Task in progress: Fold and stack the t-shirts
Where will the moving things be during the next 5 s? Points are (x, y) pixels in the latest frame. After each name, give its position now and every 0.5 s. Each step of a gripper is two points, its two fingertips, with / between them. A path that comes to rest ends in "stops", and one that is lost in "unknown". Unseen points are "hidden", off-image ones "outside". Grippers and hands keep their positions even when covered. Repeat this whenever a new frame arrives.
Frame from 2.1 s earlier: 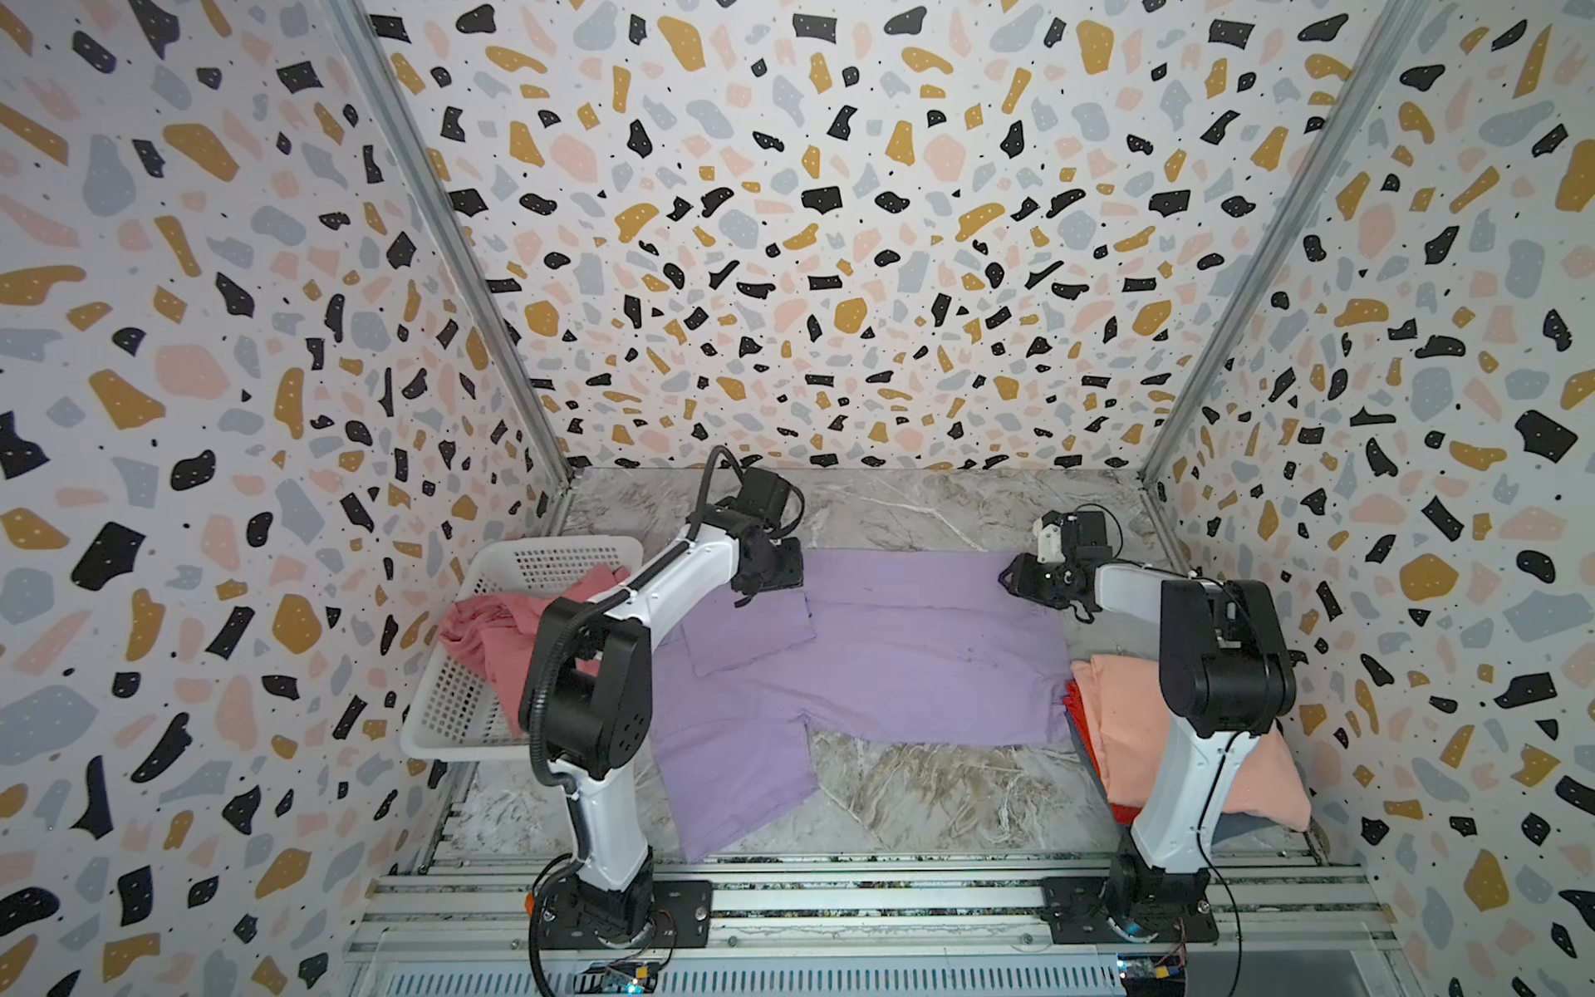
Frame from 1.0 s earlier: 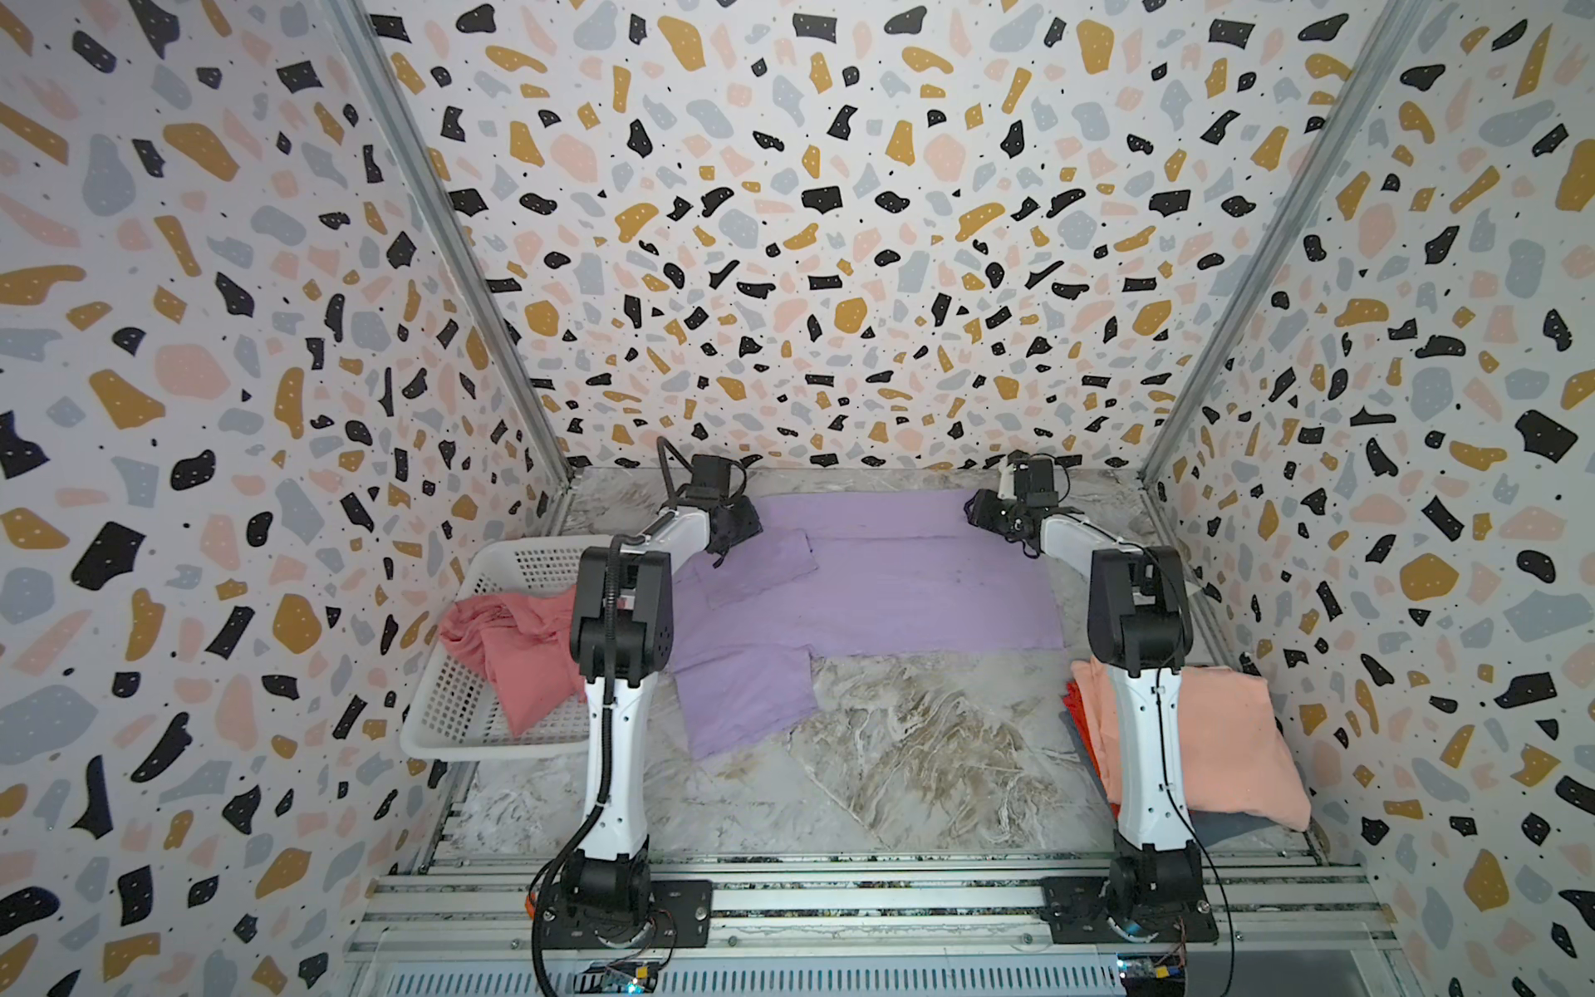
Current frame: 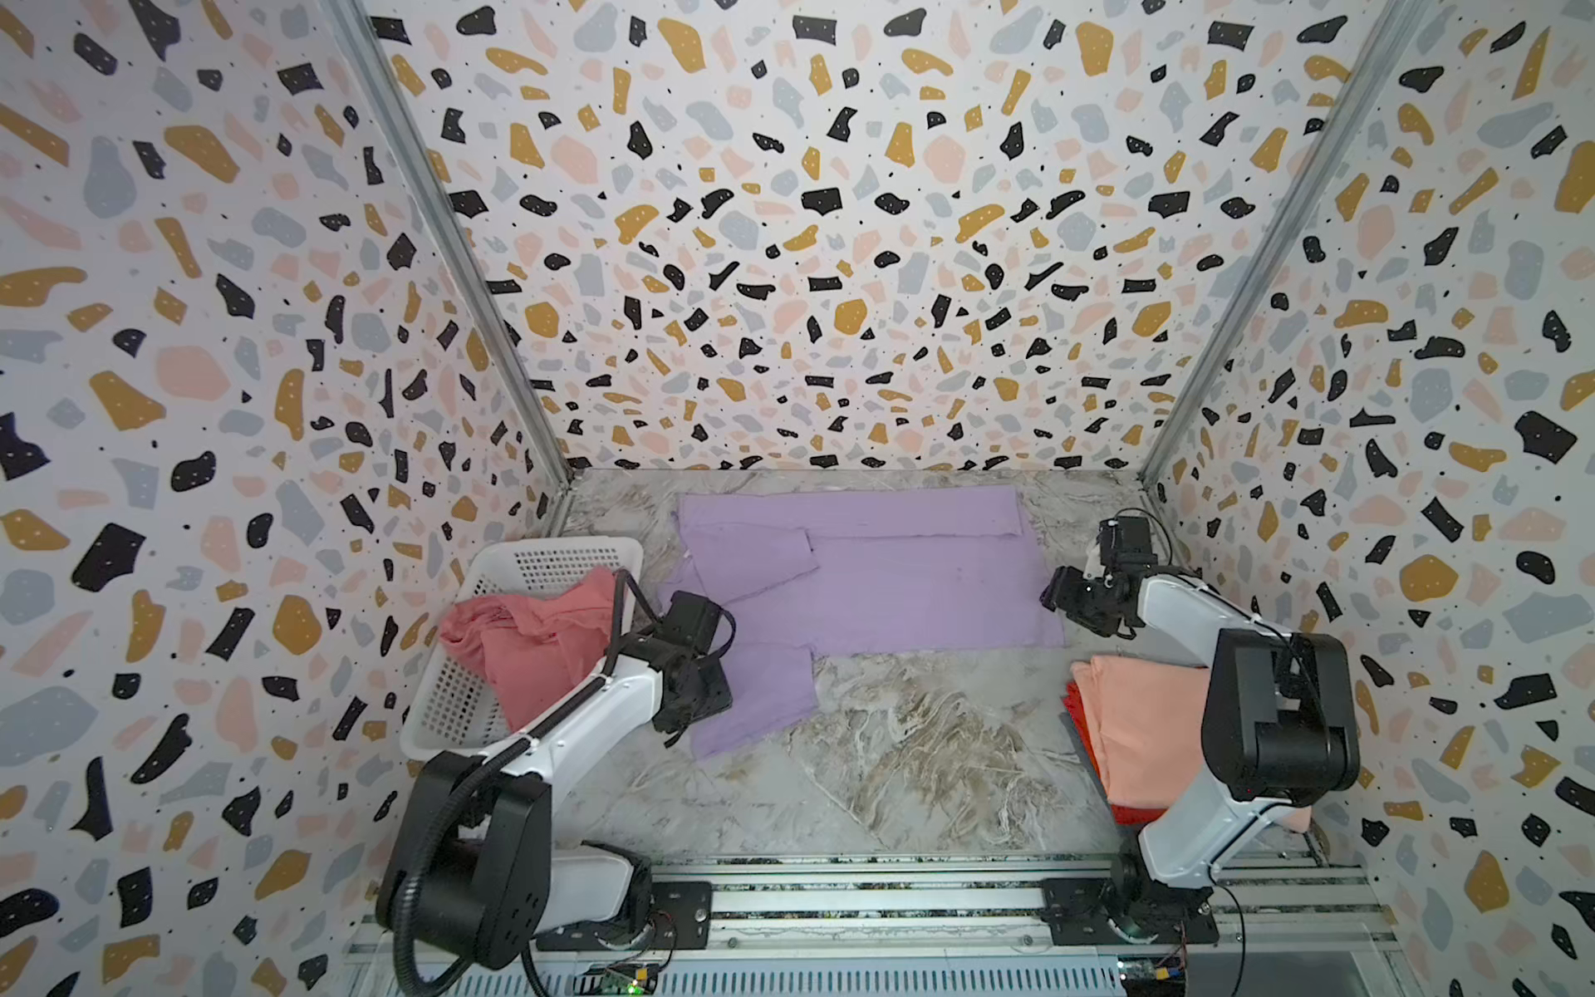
purple t-shirt: (842, 593) (842, 593) (842, 593) (845, 588) (846, 588) (858, 578) (862, 557) stops
robot's left gripper: (685, 713)/(716, 699) (681, 766)/(709, 750) (712, 732)/(713, 731) (719, 693)/(720, 692) (705, 686)/(706, 685) (704, 583)/(706, 582) (721, 498)/(722, 497) (717, 473)/(719, 473) (698, 477)/(716, 463) (723, 522)/(744, 506) (762, 564)/(782, 552)
robot's right gripper: (1043, 592)/(1074, 609) (1063, 589)/(1093, 608) (1048, 618)/(1079, 637) (1041, 630)/(1065, 645) (1055, 637)/(1055, 638) (1060, 591)/(1060, 591) (1051, 561)/(1052, 561) (1044, 537)/(1044, 537) (1045, 526)/(1067, 547) (1000, 522)/(1024, 541) (987, 550)/(1012, 567)

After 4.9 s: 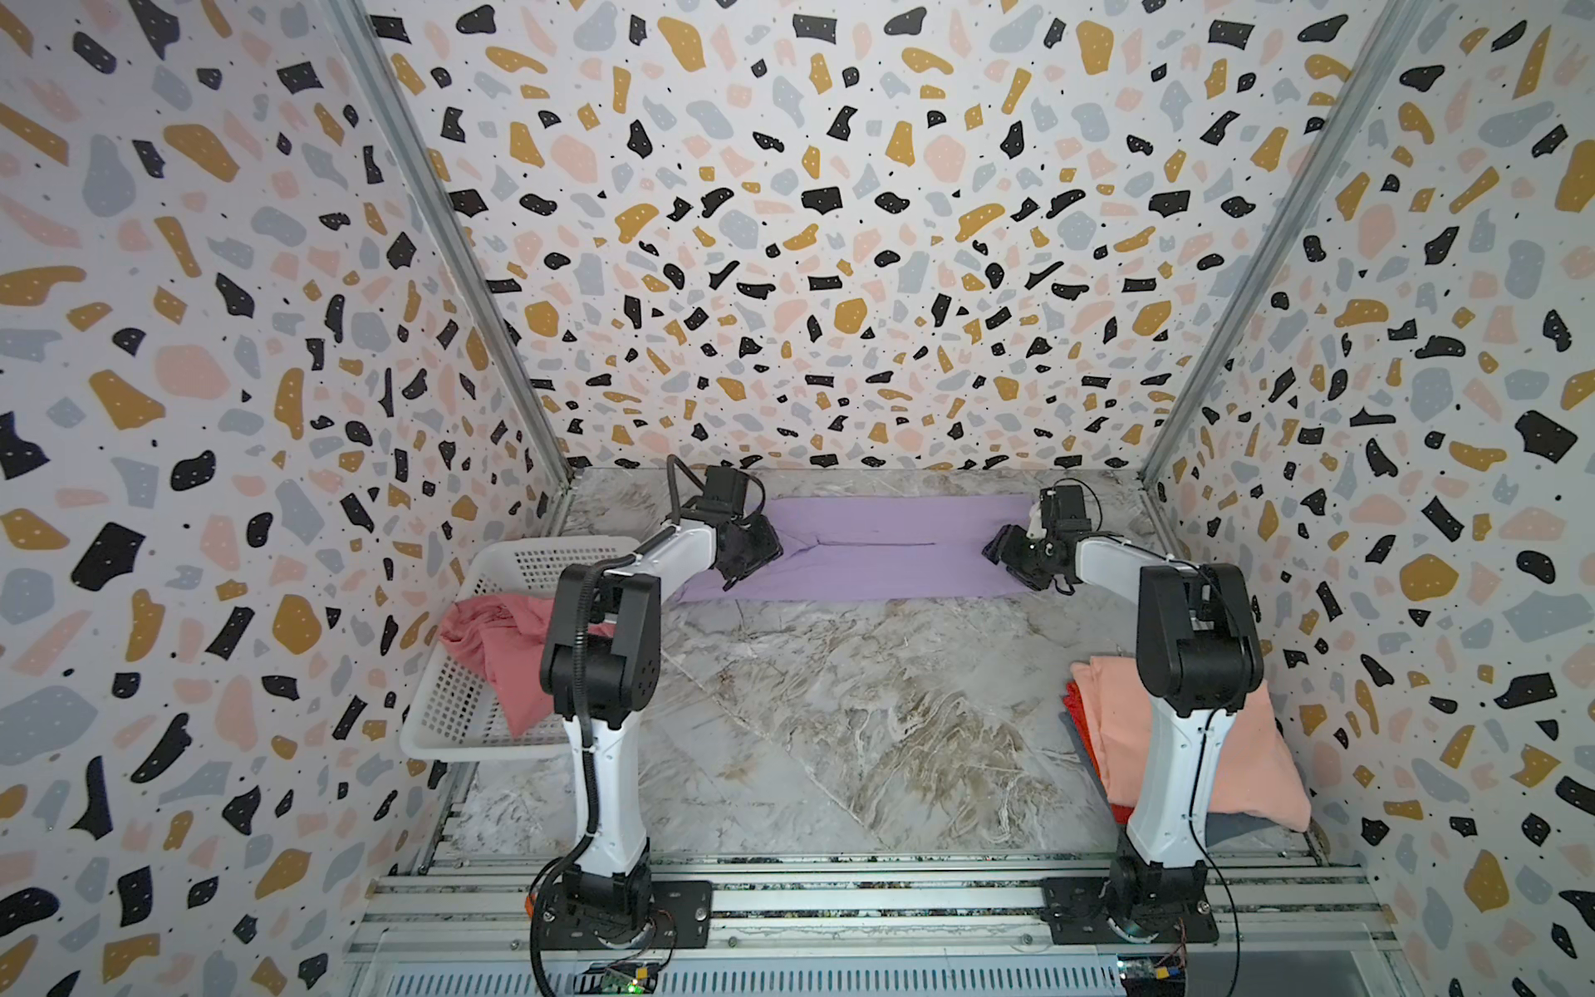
purple t-shirt: (865, 548) (865, 548) (865, 548) (865, 548) (865, 548) (852, 552) (845, 553) (845, 553) (859, 565) (886, 618) (905, 658)
robot's left gripper: (760, 561)/(781, 549) (769, 567)/(783, 557) (781, 552)/(782, 551) (789, 495)/(808, 486) (712, 562)/(736, 549) (692, 590)/(716, 575) (681, 581)/(706, 568) (718, 559)/(742, 543) (723, 551)/(747, 534) (808, 524)/(831, 515) (870, 536)/(896, 533)
robot's right gripper: (986, 548)/(1010, 566) (991, 557)/(1016, 574) (991, 557)/(1016, 574) (995, 558)/(1020, 575) (1000, 563)/(1026, 580) (1020, 584)/(1049, 600) (1006, 583)/(1035, 597) (938, 501)/(964, 510) (943, 560)/(971, 570) (882, 699)/(913, 703) (909, 755)/(938, 759)

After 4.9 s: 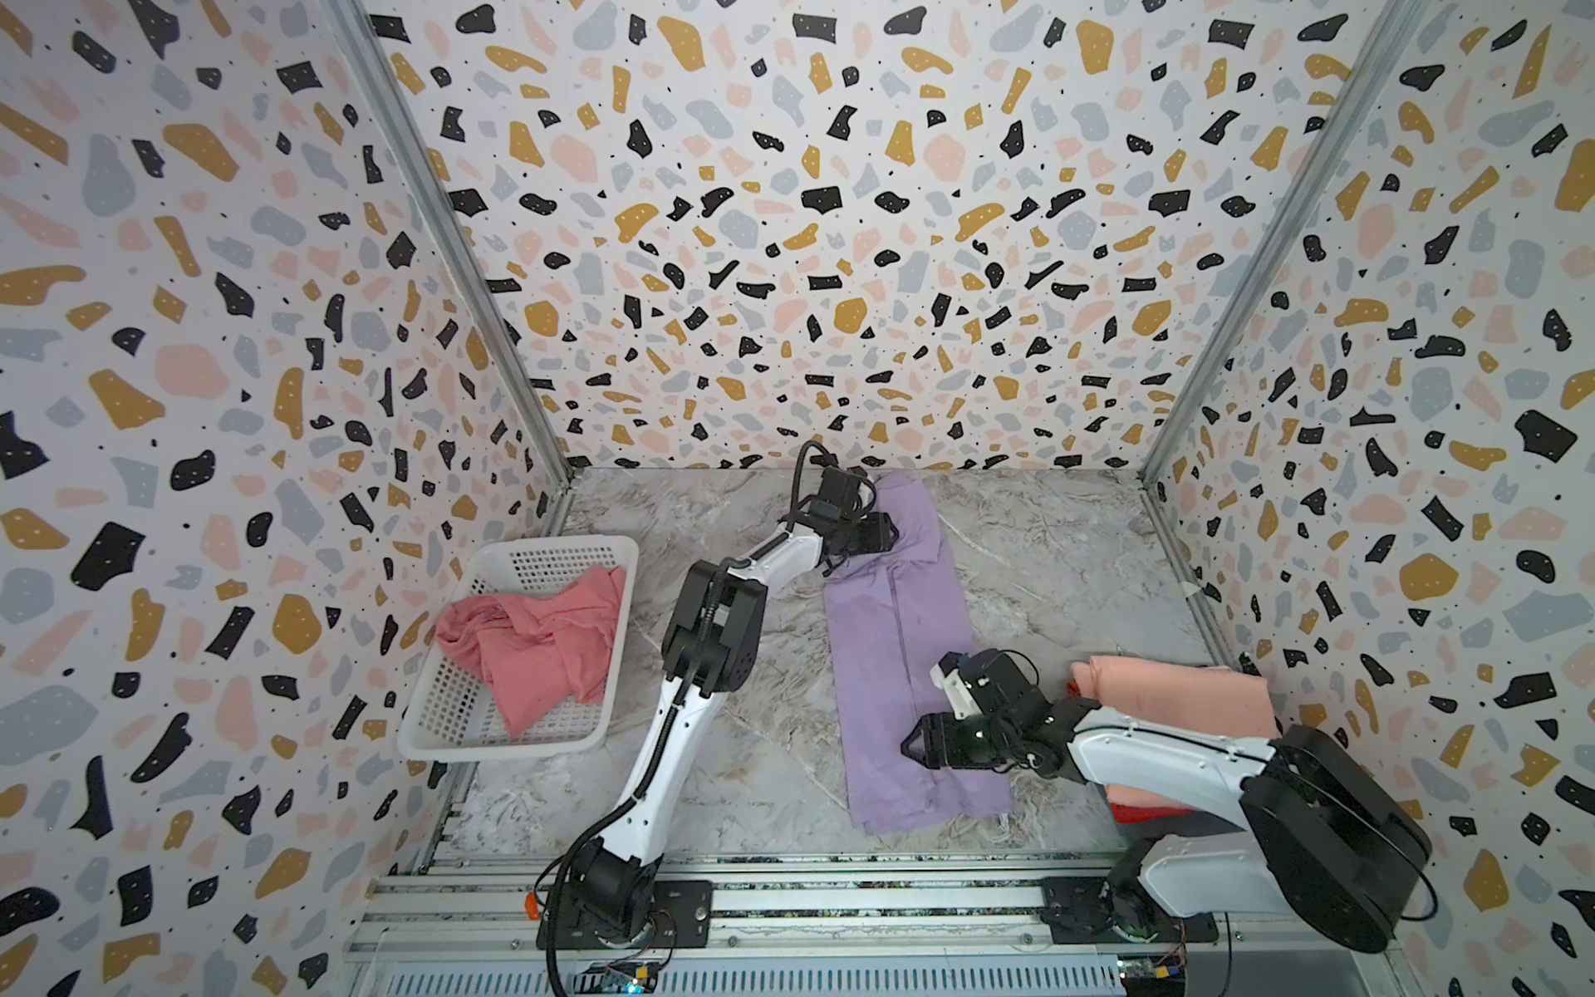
purple t-shirt: (905, 658) (907, 661) (907, 661) (905, 655) (903, 650) (902, 648) (902, 648) (902, 651) (900, 639) (896, 603) (893, 588)
robot's left gripper: (874, 538)/(899, 535) (872, 517)/(898, 517) (865, 528)/(894, 527) (863, 532)/(892, 528) (849, 551)/(878, 544) (812, 697)/(848, 694) (825, 804)/(863, 798) (854, 806)/(870, 803) (874, 807)/(876, 807) (857, 647)/(859, 647) (839, 589)/(841, 589)
robot's right gripper: (903, 749)/(933, 752) (924, 771)/(952, 775) (920, 753)/(953, 754) (898, 741)/(930, 739) (900, 715)/(934, 711) (967, 721)/(999, 724) (976, 768)/(1006, 776) (977, 785)/(997, 793) (978, 767)/(979, 767) (947, 644)/(949, 644) (938, 575)/(939, 576)

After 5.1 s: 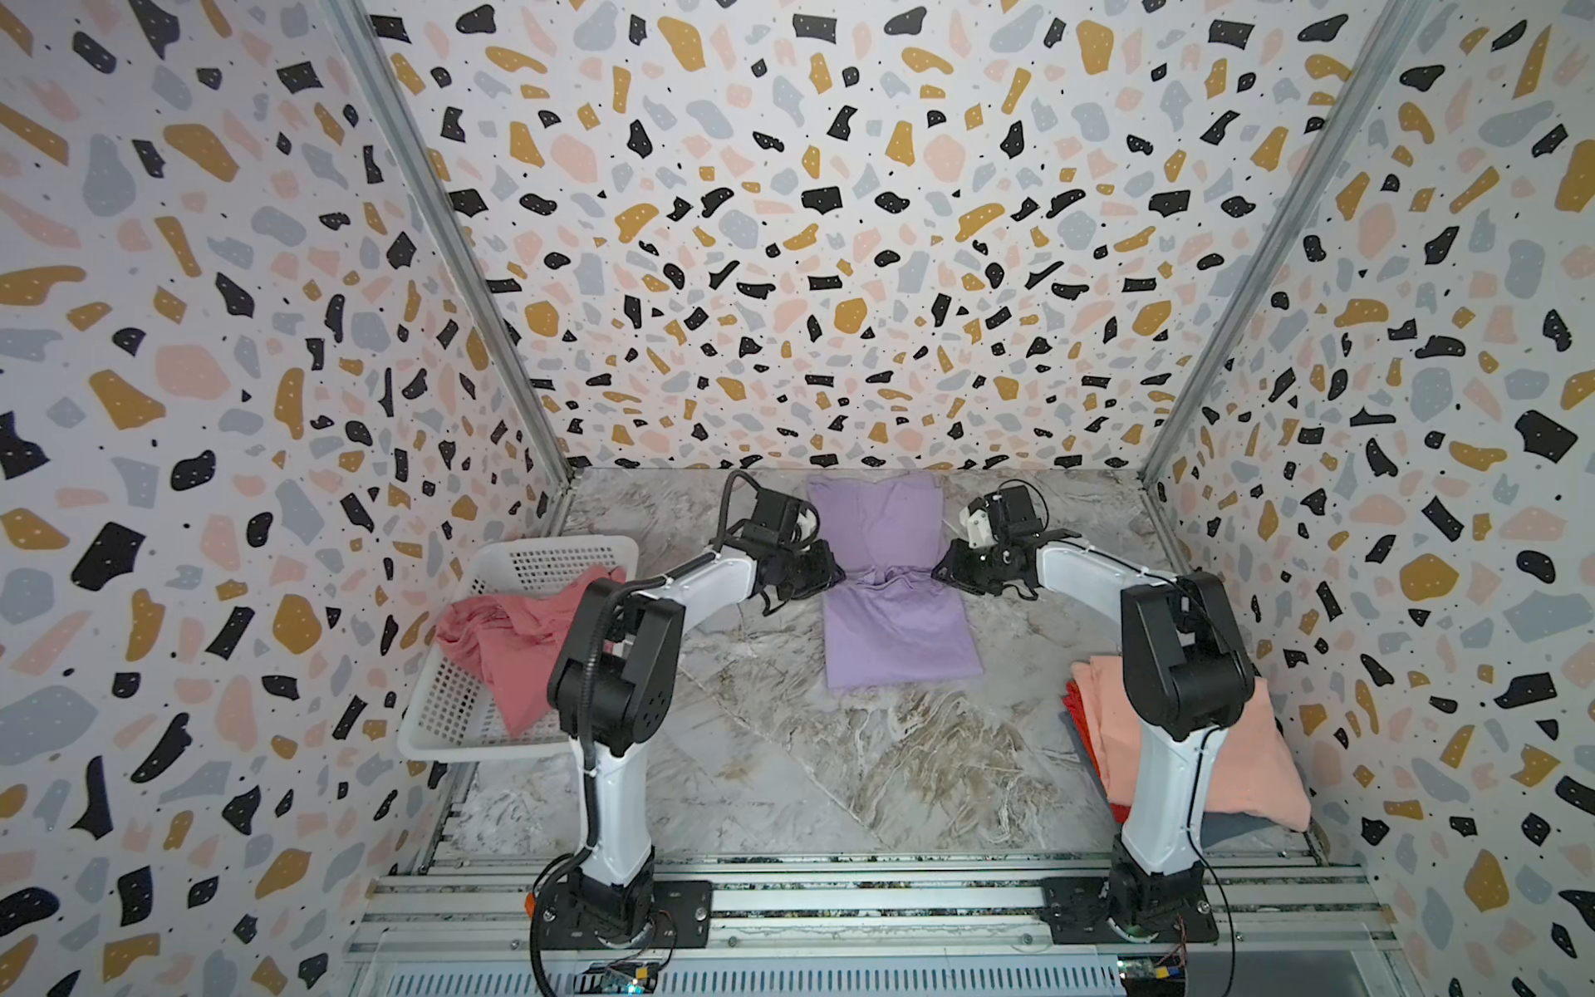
purple t-shirt: (892, 586) (892, 586) (892, 586) (892, 586) (891, 606) (890, 646) (889, 620) (875, 598) stops
robot's left gripper: (834, 580)/(846, 575) (790, 583)/(816, 569) (803, 699)/(834, 682) (852, 682)/(857, 677) (870, 703)/(872, 702) (861, 718)/(862, 718) (847, 580)/(848, 579) (792, 561)/(811, 544) (777, 582)/(803, 567) (798, 656)/(835, 644) (829, 658)/(844, 654)
robot's right gripper: (934, 570)/(944, 574) (960, 566)/(985, 577) (965, 672)/(991, 688) (955, 661)/(961, 665) (964, 681)/(966, 681) (964, 681)/(966, 681) (927, 566)/(929, 566) (912, 526)/(935, 540) (936, 572)/(963, 589) (941, 630)/(972, 659) (939, 635)/(963, 670)

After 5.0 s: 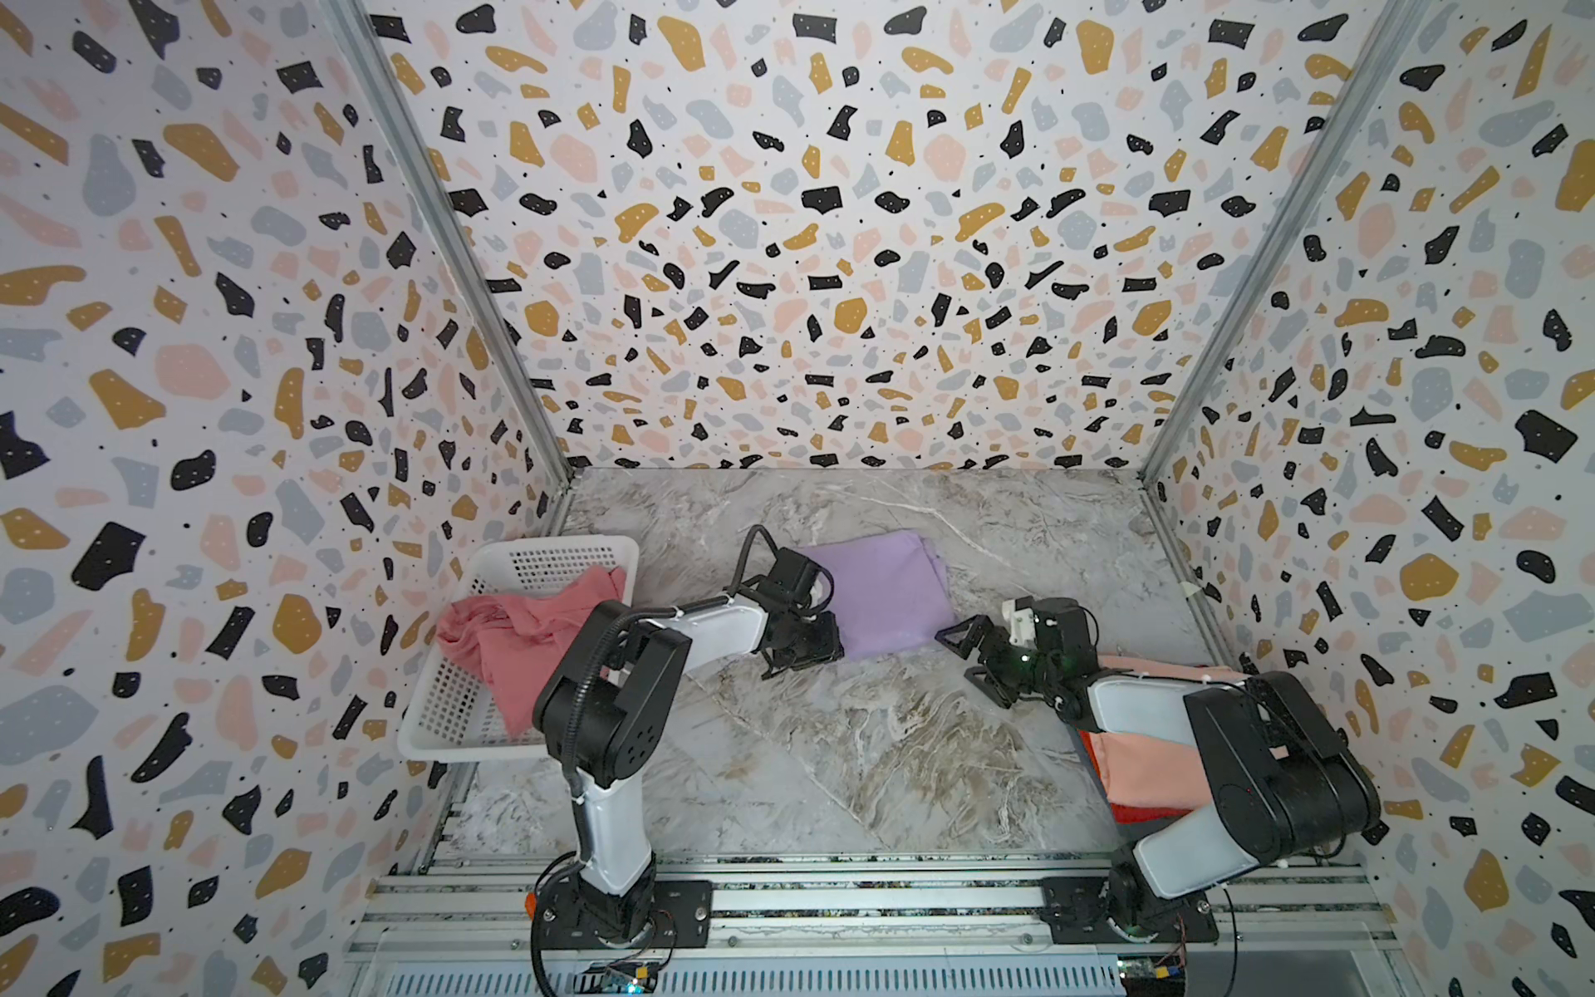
purple t-shirt: (875, 596) (910, 585) (917, 592) (945, 591) (1067, 616) (1154, 641) (1165, 652) (1169, 674) (1181, 696) stops
robot's left gripper: (829, 658)/(844, 654) (907, 635)/(908, 634) (918, 657)/(920, 656) (856, 632)/(885, 628) (835, 559)/(861, 552) (820, 553)/(843, 543) (823, 546)/(846, 537) (825, 548)/(847, 538) (824, 541)/(847, 531) (809, 519)/(834, 507) (657, 477)/(712, 456)
robot's right gripper: (939, 635)/(963, 670) (937, 614)/(953, 652) (921, 607)/(928, 632) (966, 586)/(968, 589) (1105, 586)/(1107, 588) (1185, 594)/(1188, 597) (1199, 603)/(1202, 605) (1216, 680)/(1220, 684) (1257, 667)/(1292, 710) (1116, 604)/(1148, 636) (1040, 496)/(1091, 521)

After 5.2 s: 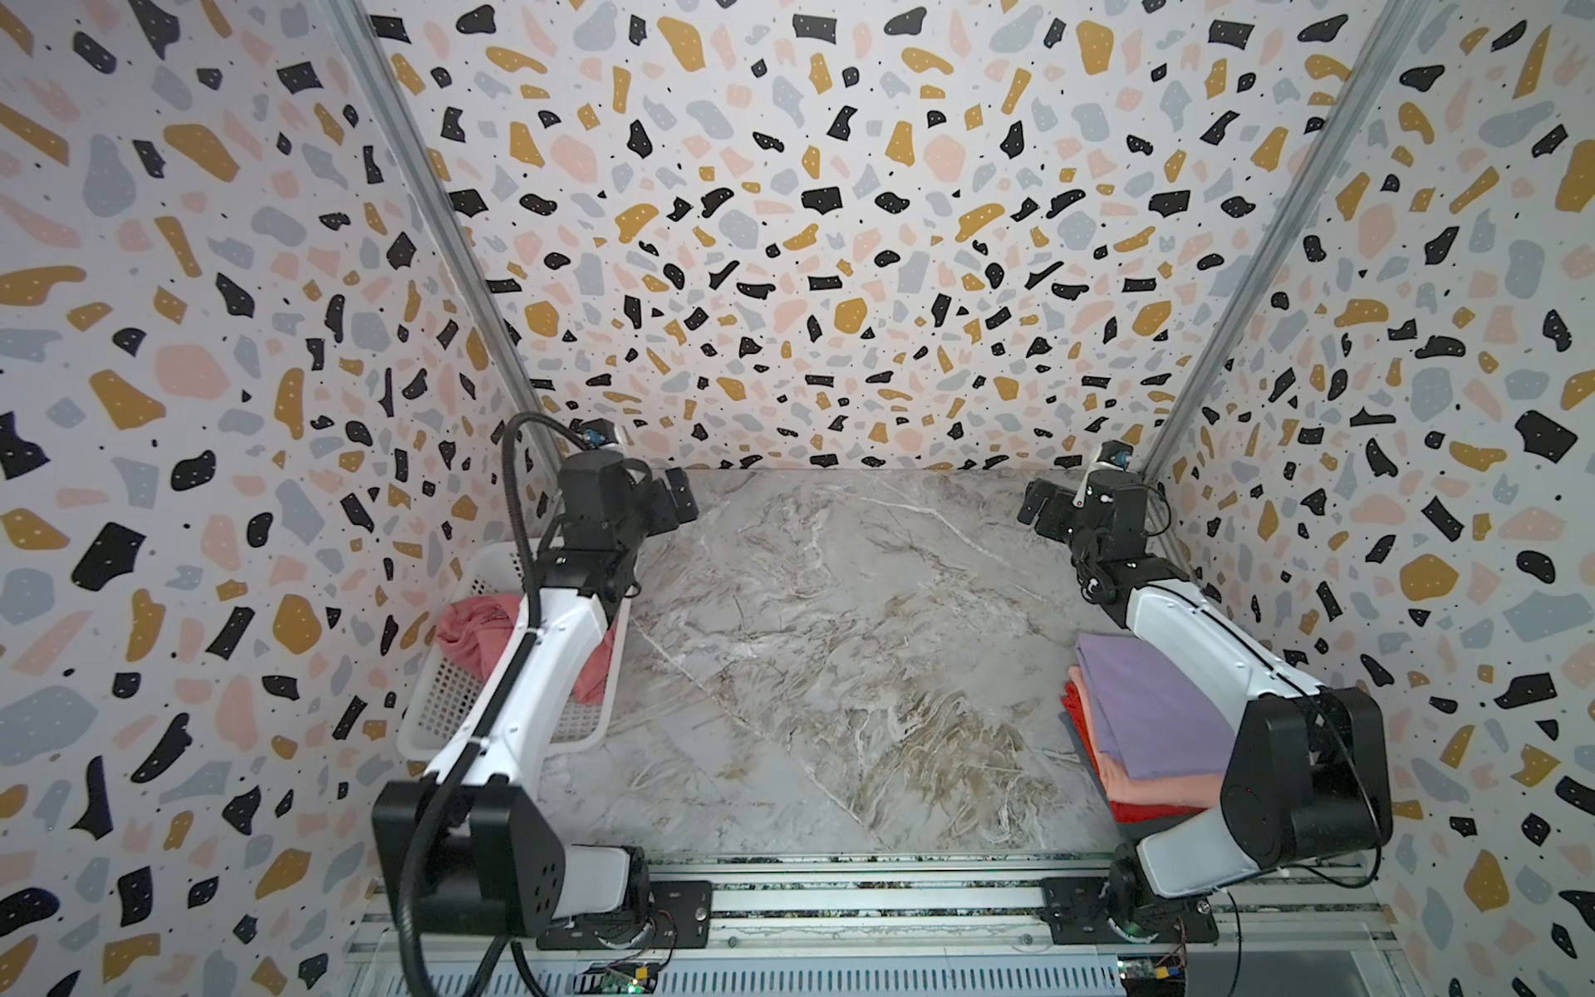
robot's left gripper: (614, 495)/(680, 477) (567, 598)/(635, 573) (574, 602)/(639, 578) (581, 594)/(646, 570) (580, 620)/(646, 600) stops
robot's right gripper: (1035, 484)/(1090, 504) (1050, 538)/(1111, 550) (1063, 565)/(1128, 574) (1071, 552)/(1135, 565) (1054, 530)/(1115, 542) (1049, 525)/(1109, 540) (1068, 589)/(1132, 603) (1063, 604)/(1125, 615) stops

